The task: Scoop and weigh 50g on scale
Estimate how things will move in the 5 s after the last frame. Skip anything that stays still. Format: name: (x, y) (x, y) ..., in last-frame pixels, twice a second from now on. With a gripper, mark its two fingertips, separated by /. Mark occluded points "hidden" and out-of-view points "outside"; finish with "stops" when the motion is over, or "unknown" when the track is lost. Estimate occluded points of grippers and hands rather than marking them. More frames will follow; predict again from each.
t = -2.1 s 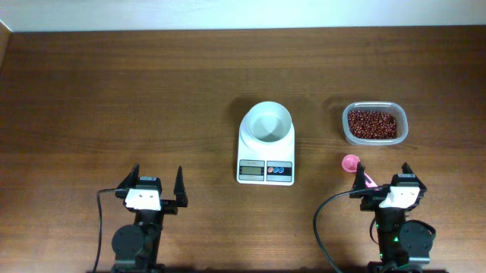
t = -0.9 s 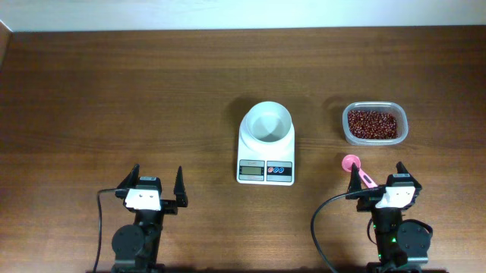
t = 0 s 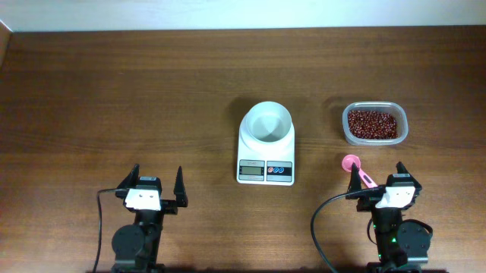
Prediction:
robot's left gripper: (139, 165)/(180, 167) (139, 164)/(180, 167) (103, 158)/(152, 154) (92, 116)/(145, 112) (137, 95)/(182, 104) (138, 99)/(184, 109) (139, 100)/(184, 109) (139, 100)/(184, 110) (144, 102)/(187, 111) stops
robot's right gripper: (355, 164)/(397, 163) (355, 164)/(397, 163) (355, 164)/(396, 163) (355, 164)/(396, 163) (335, 171)/(351, 164) (344, 157)/(381, 159) (346, 165)/(363, 165) (354, 154)/(370, 153) (353, 159)/(366, 158) (335, 165)/(348, 164) (339, 166)/(342, 166)

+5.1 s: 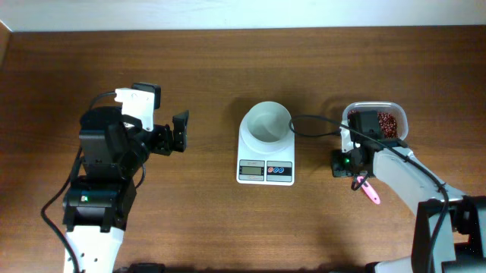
pink scoop: (360, 179) (340, 184) (343, 185) (336, 188) (327, 191) (321, 192) (315, 173) (312, 164) (308, 159) (287, 154) (275, 152)
robot's right gripper: (339, 166)/(340, 166) (323, 161)/(329, 165) (324, 152)/(339, 162) (312, 161)/(347, 164) (320, 170)/(340, 166) (321, 176)/(321, 176) (327, 161)/(328, 161) (309, 163)/(310, 163) (319, 162)/(319, 162) (283, 142)/(284, 142) (284, 138)/(284, 138)

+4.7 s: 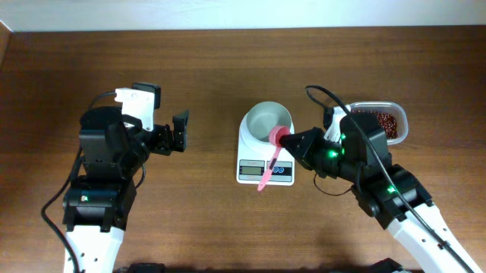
pink scoop: (274, 152) (276, 152) (270, 147) (263, 153) (273, 171) (291, 188) (265, 161) (263, 165) (256, 169) (252, 172) (252, 173)
robot's left gripper: (145, 105)/(187, 113) (145, 105)/(187, 113) (145, 105)/(187, 113) (145, 105)/(187, 113) (145, 105)/(187, 113) (145, 105)/(187, 113) (159, 132)/(198, 140) (185, 144)/(212, 146) (228, 151)/(251, 157) (236, 148)/(249, 151) (239, 153)/(249, 155)
robot's right gripper: (283, 140)/(283, 140) (284, 138)/(285, 138) (281, 137)/(281, 137) (271, 145)/(271, 145) (277, 158)/(277, 158) (296, 174)/(296, 174) (271, 148)/(272, 148) (267, 149)/(268, 149) (256, 154)/(256, 154) (253, 156)/(253, 156) (253, 157)/(253, 157)

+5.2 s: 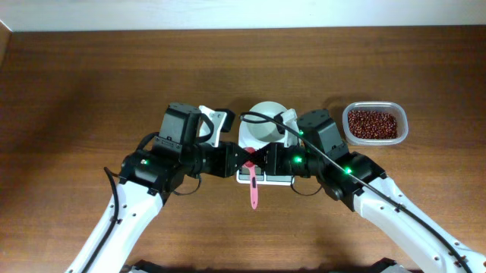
pink scoop: (251, 173) (249, 172) (248, 171) (231, 158) (218, 155) (208, 159) (205, 161) (208, 161) (210, 161) (235, 168) (265, 176)
robot's left gripper: (240, 155)/(249, 156) (241, 155)/(248, 156) (236, 152)/(241, 153) (223, 145)/(224, 145) (193, 153)/(193, 152) (208, 162)/(208, 161) (214, 167)/(214, 167) (214, 164)/(214, 164) (216, 166)/(217, 166) (203, 182)/(222, 149) (164, 172)/(184, 141)
robot's right gripper: (253, 157)/(253, 157) (252, 157)/(252, 157) (248, 156)/(253, 157) (246, 154)/(253, 154) (239, 152)/(254, 152) (222, 164)/(235, 158) (225, 163)/(234, 160) (228, 163)/(233, 161) (229, 163)/(232, 162) (240, 167)/(240, 167) (275, 183)/(275, 183)

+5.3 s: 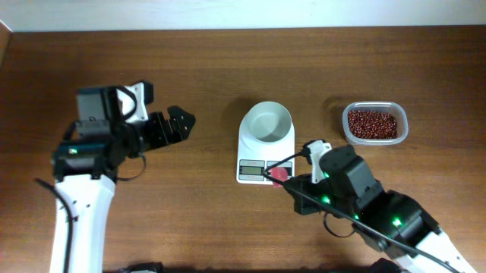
pink scoop: (283, 180) (309, 162) (330, 148) (330, 148) (330, 148) (330, 148) (330, 149) (329, 150) (328, 151) (328, 151) (335, 155)
robot's left gripper: (164, 132)/(195, 120) (202, 147)/(233, 176) (206, 162)/(231, 196) (202, 161)/(227, 192) (200, 157)/(226, 188) (203, 156)/(228, 188) (208, 160)/(230, 194) (205, 158)/(226, 192) (209, 158)/(227, 194) stops
robot's right gripper: (287, 184)/(287, 184) (329, 163)/(329, 163) (330, 156)/(330, 156) (331, 156)/(331, 156) (330, 156)/(330, 156) (330, 156)/(330, 156) (330, 157)/(331, 157) stops

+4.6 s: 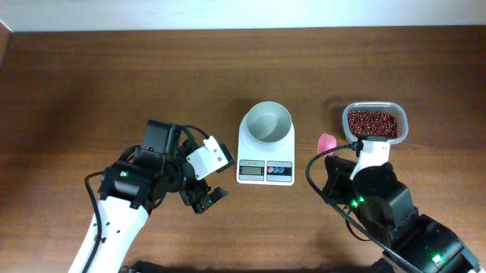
pink scoop: (328, 151) (337, 156) hidden hidden (389, 137) stops
robot's left gripper: (208, 158)/(227, 193) (211, 159)/(229, 195) (213, 157)/(230, 192) (238, 155)/(249, 195) (258, 167)/(258, 167) (277, 165)/(277, 165) (270, 164)/(270, 164) (271, 167)/(271, 167) stops
robot's right gripper: (329, 158)/(329, 158) (337, 164)/(338, 164) (400, 159)/(401, 159) (388, 143)/(389, 143) (386, 137)/(386, 137) stops

